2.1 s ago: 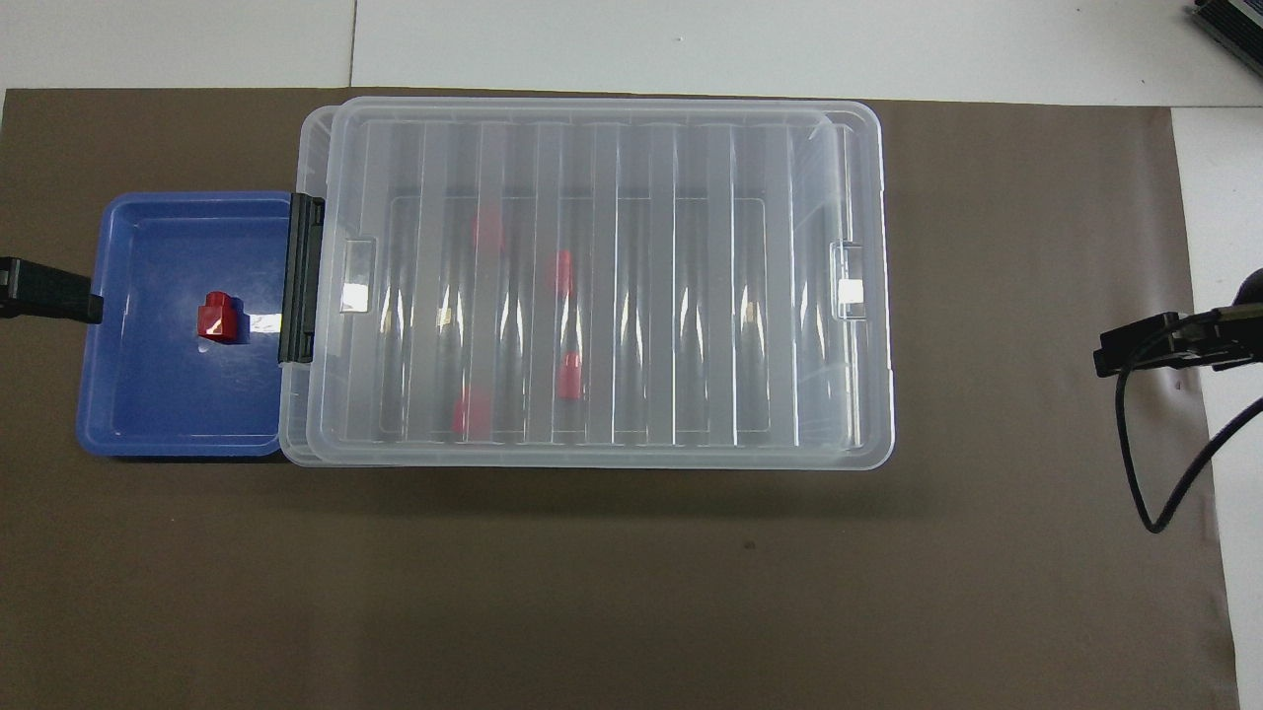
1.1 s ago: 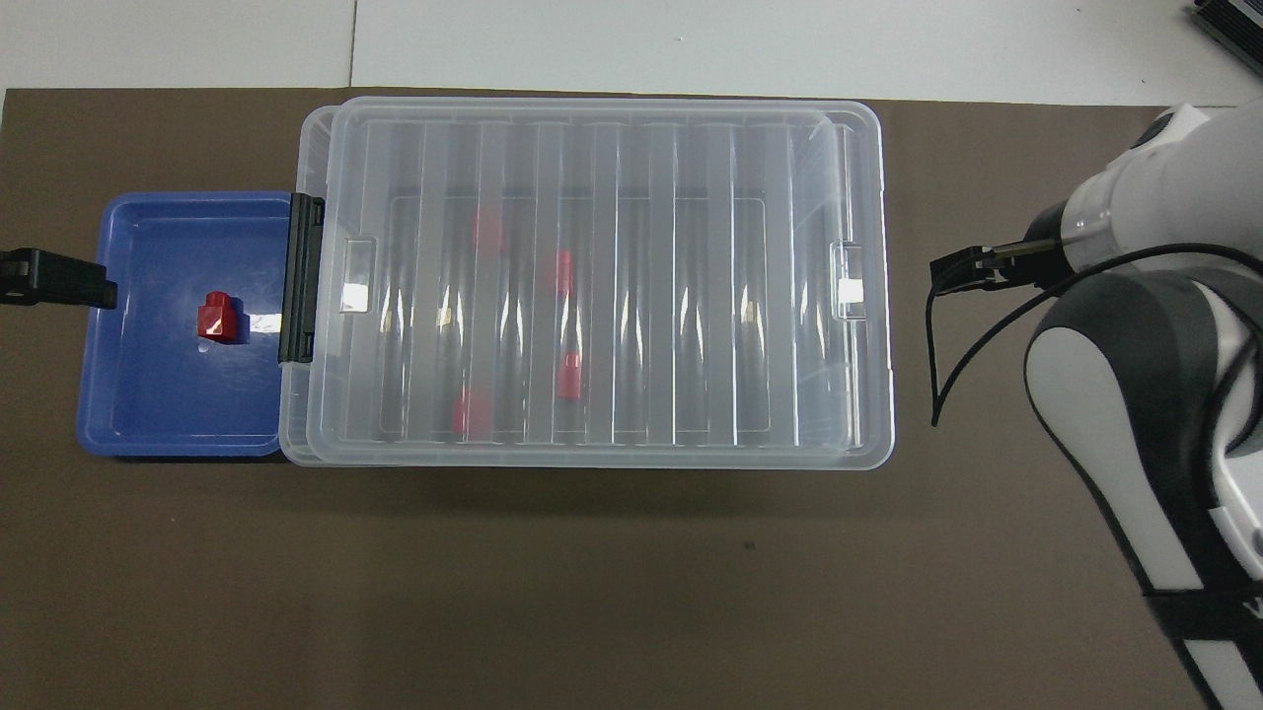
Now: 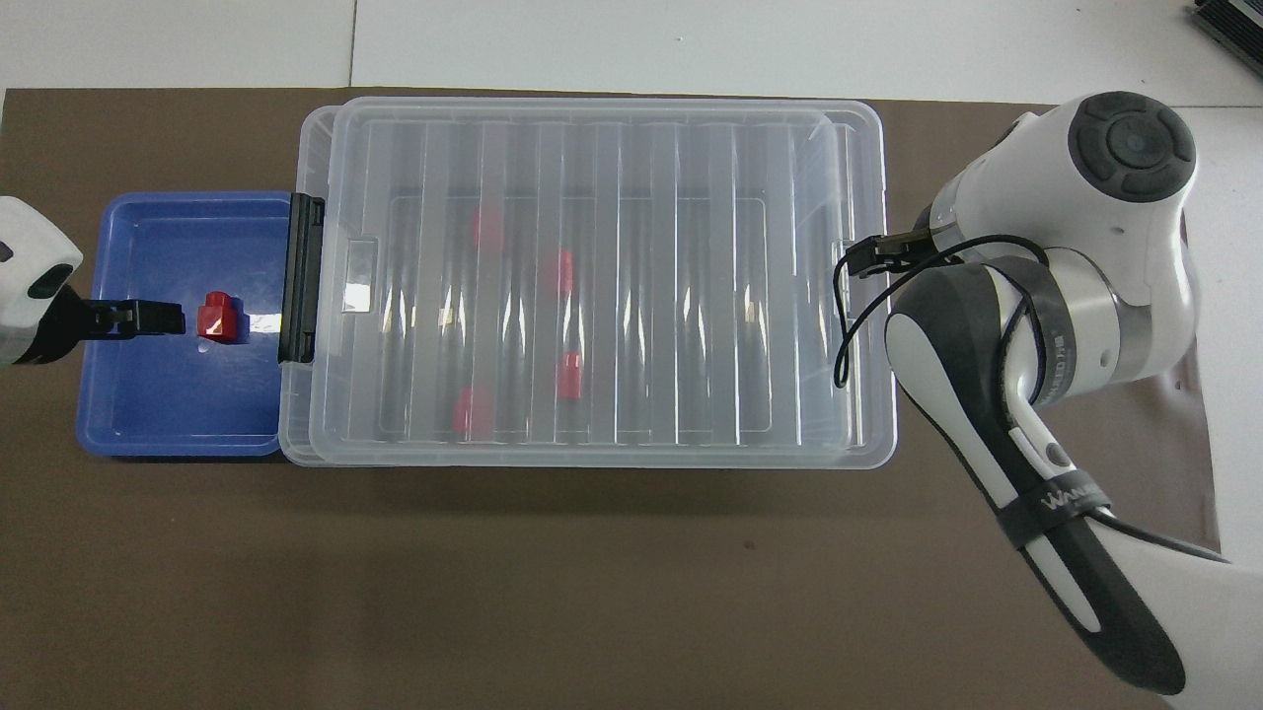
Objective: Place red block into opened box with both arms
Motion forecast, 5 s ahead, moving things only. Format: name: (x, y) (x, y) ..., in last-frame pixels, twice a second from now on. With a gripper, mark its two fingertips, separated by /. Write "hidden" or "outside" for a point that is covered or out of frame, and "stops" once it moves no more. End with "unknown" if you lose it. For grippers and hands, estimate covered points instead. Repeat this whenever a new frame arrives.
clear ribbed plastic lid: (604, 284) (637, 282) (691, 282) (730, 282) (765, 283) (784, 284) stops
small red block: (219, 318) (219, 318) (219, 318) (216, 316) (202, 308) (170, 300) (181, 293) (283, 281) (371, 279) (412, 282) (439, 294)
robot's left gripper: (171, 319)/(81, 325) (205, 327)/(125, 334) (232, 323)/(160, 327) (234, 321)/(179, 324) (219, 317)/(193, 319) (178, 302)/(149, 304) (188, 291)/(155, 298) (291, 281)/(259, 293) (395, 275)/(367, 285) (426, 283)/(400, 291) (453, 295)/(428, 300)
robot's right gripper: (948, 258)/(867, 267) (982, 254)/(899, 261) (1035, 257)/(951, 261) (1075, 261)/(988, 264) (1120, 266)/(1030, 270) (1147, 268)/(1055, 274) (1149, 268)/(1057, 274) (1178, 257)/(1078, 260) (1222, 319)/(1115, 308) (1213, 333)/(1108, 321) (1213, 332)/(1108, 320)

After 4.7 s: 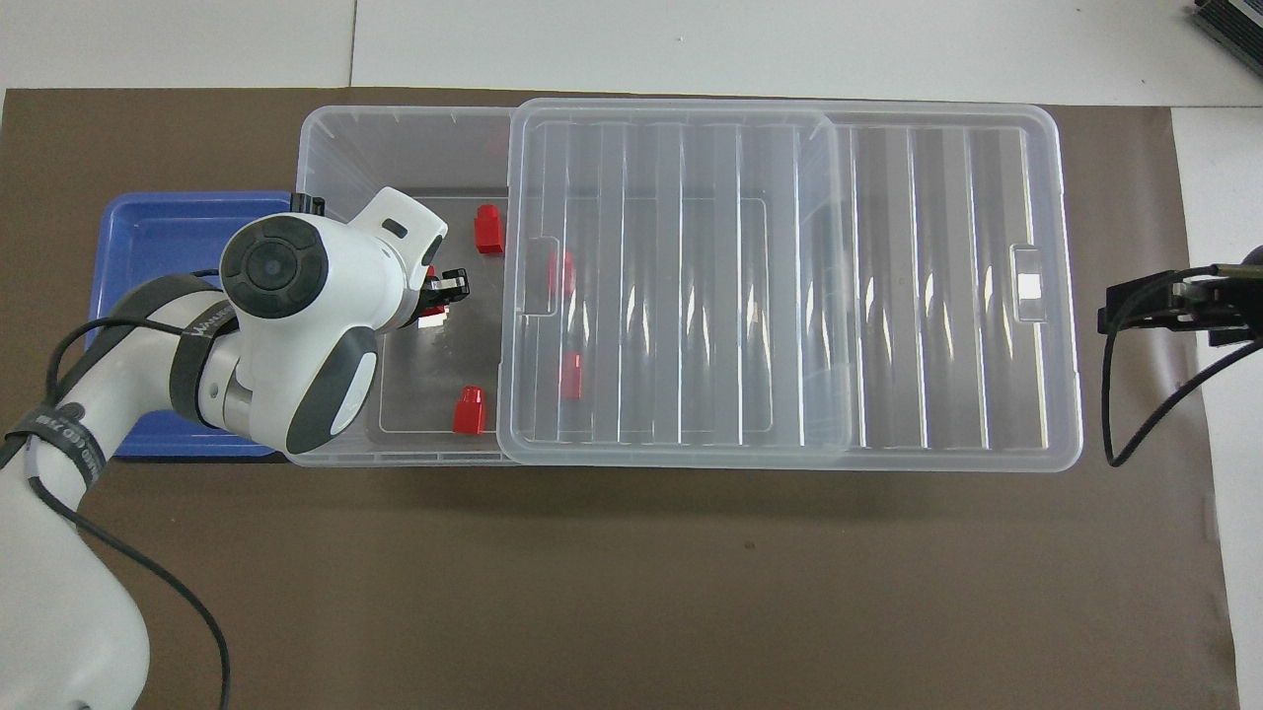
clear ribbed plastic lid: (787, 284) (787, 284) (787, 284) (787, 284) (787, 284) (787, 284) (787, 284) (768, 284) (714, 284) (642, 284) (606, 284)
robot's left gripper: (439, 292)/(414, 298) (456, 296)/(431, 301) (465, 291)/(413, 302) (475, 286)/(408, 309) (443, 293)/(364, 322) (287, 302)/(179, 324) (145, 314)/(27, 321) (175, 309)/(61, 315) (171, 307)/(57, 314) (164, 305)/(49, 311) (135, 304)/(20, 314)
robot's right gripper: (1213, 332)/(1107, 321) (1213, 332)/(1108, 320) (1198, 330)/(1093, 321) (1218, 332)/(1113, 320) (1216, 332)/(1111, 320) (1211, 282)/(1175, 283) (1108, 257)/(1107, 257) (1054, 254)/(1053, 254) (996, 253)/(995, 253) (921, 257)/(920, 257) (893, 261)/(892, 262)

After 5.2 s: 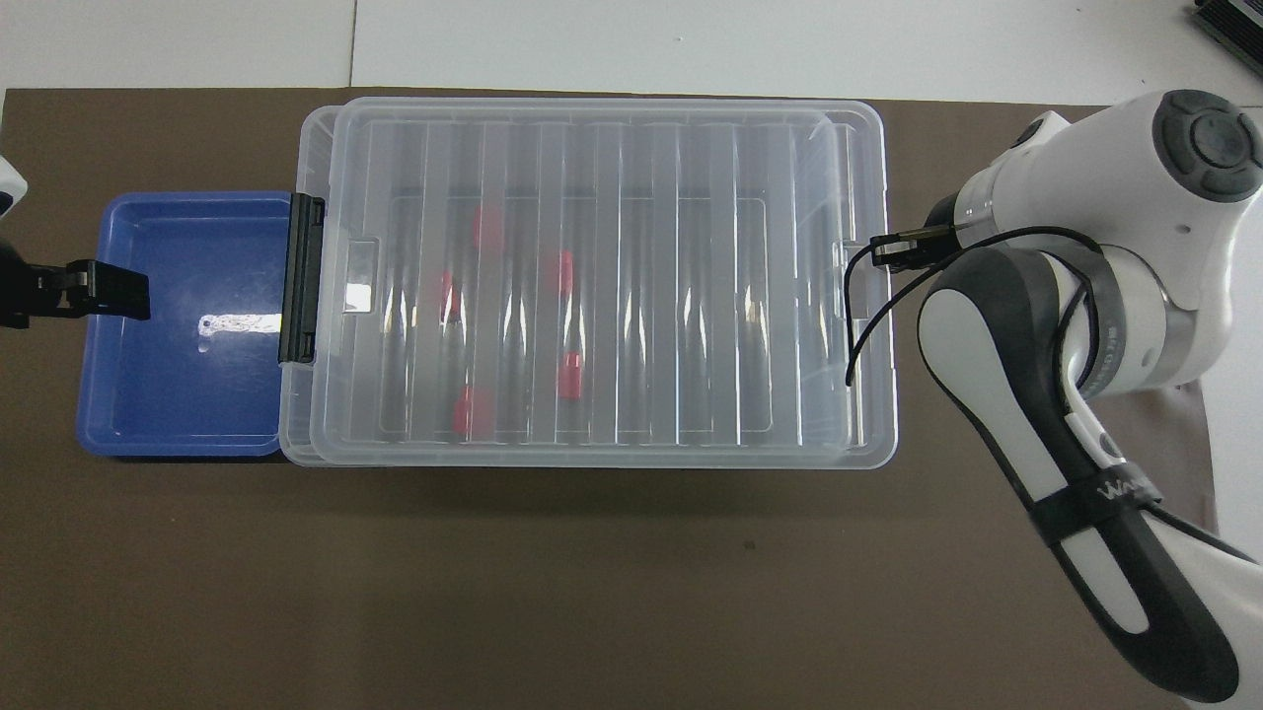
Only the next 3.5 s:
robot's left gripper: (134, 304)/(19, 314) (133, 304)/(18, 313) (147, 303)/(36, 314) (150, 302)/(39, 313) (148, 302)/(37, 313) (162, 301)/(55, 313) stops
robot's right gripper: (892, 263)/(891, 263) (887, 264)/(886, 265) (910, 260)/(894, 261) (1115, 279)/(1022, 279) (1207, 348)/(1102, 344) stops

